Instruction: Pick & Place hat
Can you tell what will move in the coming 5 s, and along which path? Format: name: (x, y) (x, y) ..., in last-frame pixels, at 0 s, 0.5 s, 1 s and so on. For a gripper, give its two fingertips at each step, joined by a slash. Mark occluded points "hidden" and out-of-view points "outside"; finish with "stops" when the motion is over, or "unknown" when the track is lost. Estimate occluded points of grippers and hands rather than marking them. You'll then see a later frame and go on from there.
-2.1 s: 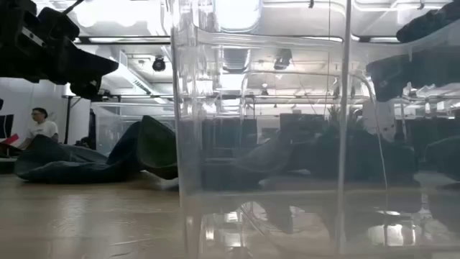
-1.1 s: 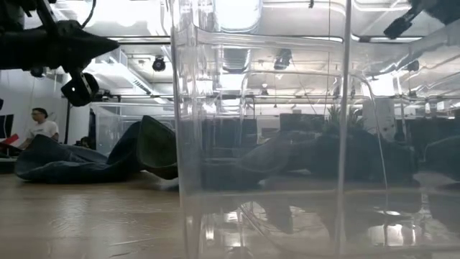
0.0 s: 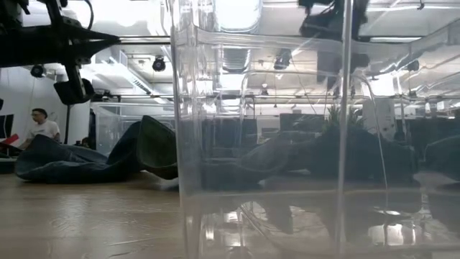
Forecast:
dark blue denim hat: (352, 156) (352, 156) (352, 156) (352, 157) (347, 154) (336, 124) (323, 62) (313, 13) hidden (394, 24) (380, 58)
robot's left gripper: (120, 47)/(120, 47) (120, 47)/(120, 47) (120, 48)/(120, 48) (121, 49)/(121, 49) (123, 52)/(123, 52) (123, 71)/(123, 69) (128, 55)/(127, 43) (130, 26)/(127, 13) (131, 34)/(130, 21) stops
robot's right gripper: (311, 82)/(320, 87) (314, 119)/(320, 119) (315, 131)/(321, 132) (318, 147)/(323, 147) (319, 149)/(320, 149) (309, 115)/(309, 115) (291, 62)/(291, 62) outside outside outside (288, 3)/(287, 4)

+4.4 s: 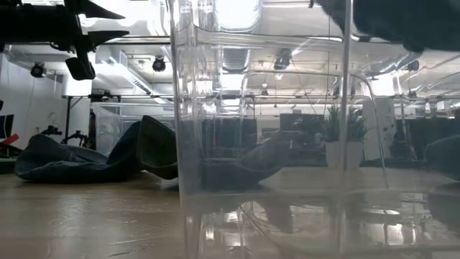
dark blue denim hat: (397, 17) (383, 51) (369, 85) (356, 119) (350, 121) (345, 123) (341, 124) (341, 125) stops
dark blue denim hat: (91, 155) (91, 155) (91, 155) (91, 155) (91, 155) (91, 155) (91, 155) (91, 155) (91, 155) (92, 158) (128, 135)
dark green hat: (214, 156) (214, 156) (214, 156) (214, 156) (214, 156) (214, 156) (214, 156) (214, 156) (214, 156) (214, 156) (229, 147)
robot's left gripper: (131, 37)/(130, 24) (131, 36)/(130, 24) (131, 36)/(130, 24) (131, 34)/(130, 22) (131, 36)/(130, 24) (109, 42)/(113, 32) (73, 83)/(83, 78) (60, 121)/(72, 119) (66, 139)/(77, 137) (78, 153)/(85, 150) (119, 110)/(119, 109)
robot's right gripper: outside outside (286, 41)/(286, 42) (289, 50)/(285, 59) outside/(271, 6) outside outside stops

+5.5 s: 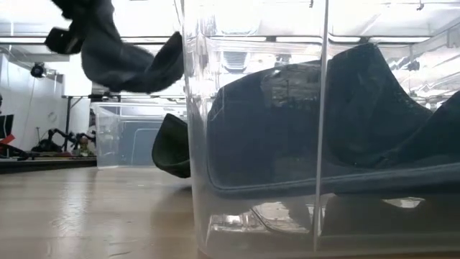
dark blue denim hat: (131, 56) (158, 7) hidden hidden hidden hidden hidden hidden hidden hidden hidden
robot's left gripper: (123, 48)/(124, 48) outside outside outside outside outside outside outside outside outside outside

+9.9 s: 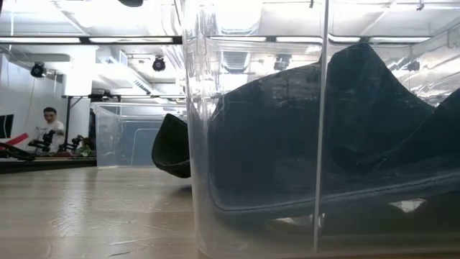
dark blue denim hat: (341, 135) (341, 135) (341, 140) (340, 142) (338, 144) (329, 143) (327, 138) stops
dark blue denim hat: hidden hidden (395, 40) (377, 41) (359, 42) (373, 45) (343, 87) (334, 97) stops
clear plastic bin: (323, 127) (323, 127) (323, 127) (321, 124) (318, 120) (309, 121) stops
robot's left gripper: outside outside outside (235, 3)/outside (230, 32)/(240, 18) outside outside outside outside outside (0, 118)/outside

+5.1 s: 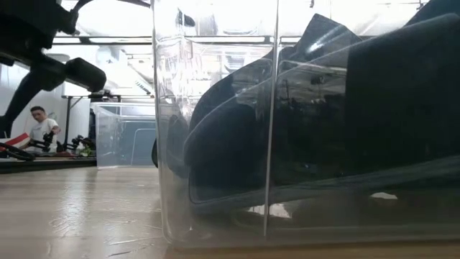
dark blue denim hat: (334, 97) (334, 97) (334, 97) (334, 97) (334, 97) (334, 97) (334, 97) (334, 98) (335, 103) (336, 107) (336, 108)
dark blue denim hat: hidden hidden hidden (16, 92) hidden hidden hidden (320, 14) (322, 25) (324, 37) (326, 48)
robot's left gripper: (1, 121)/outside outside outside outside outside outside outside outside (257, 22)/(258, 21) (258, 12)/(260, 4) outside

